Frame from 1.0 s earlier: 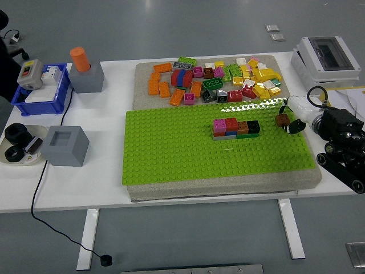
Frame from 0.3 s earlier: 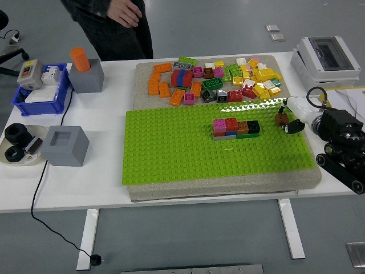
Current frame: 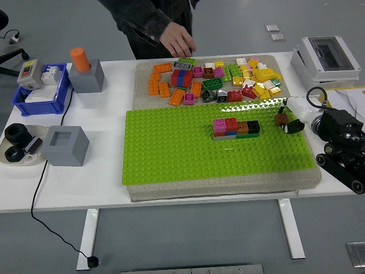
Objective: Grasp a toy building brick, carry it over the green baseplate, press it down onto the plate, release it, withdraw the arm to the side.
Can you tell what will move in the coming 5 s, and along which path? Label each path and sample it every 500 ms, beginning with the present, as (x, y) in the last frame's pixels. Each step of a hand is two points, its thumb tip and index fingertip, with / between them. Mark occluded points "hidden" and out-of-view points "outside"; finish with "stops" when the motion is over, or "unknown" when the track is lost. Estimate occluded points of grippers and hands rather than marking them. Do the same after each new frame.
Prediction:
brown toy brick: (281, 119) (277, 105) (249, 118) (246, 120) (244, 122) stops
brown toy brick: (209, 73) (209, 73) (236, 15) (283, 90) hidden hidden hidden hidden hidden hidden hidden
magenta toy brick: (198, 72) (198, 72) (240, 15) (230, 19) (215, 21) (211, 45) (206, 75) stops
white and black robot hand: (282, 127)/(279, 113) (277, 113)/(274, 98) (249, 126)/(246, 111) (247, 129)/(244, 114) (246, 130)/(241, 115) (244, 132)/(240, 116) (243, 134)/(240, 116) (244, 135)/(241, 116) (244, 136)/(240, 116) (241, 134)/(237, 111) (233, 134)/(236, 103)
human hand on the left: (190, 45)/(195, 50) (204, 70)/(208, 77) (237, 9)/(238, 23) (234, 14)/(228, 28) (220, 17)/(213, 28) (216, 32)/(213, 42) (189, 49)/(194, 55) (141, 48)/(147, 48) outside outside outside
human hand on the right: outside (261, 23)/(260, 28) (240, 6)/(240, 23) (280, 83)/(288, 95) (287, 105)/(297, 116) (277, 73)/(284, 82) (257, 25)/(257, 32) outside outside outside outside

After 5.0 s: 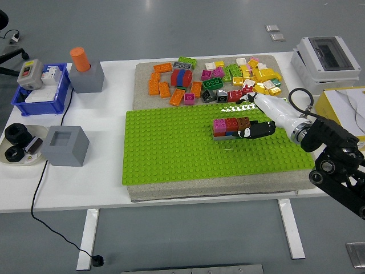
white and black robot hand: (233, 134)/(236, 103) (236, 139)/(242, 117) (235, 140)/(242, 119) (235, 141)/(241, 121) (234, 141)/(241, 121) (234, 141)/(241, 122) (236, 133)/(242, 115) (261, 111)/(269, 93) (296, 108)/(296, 92) (300, 112)/(297, 97) (299, 108)/(296, 94)

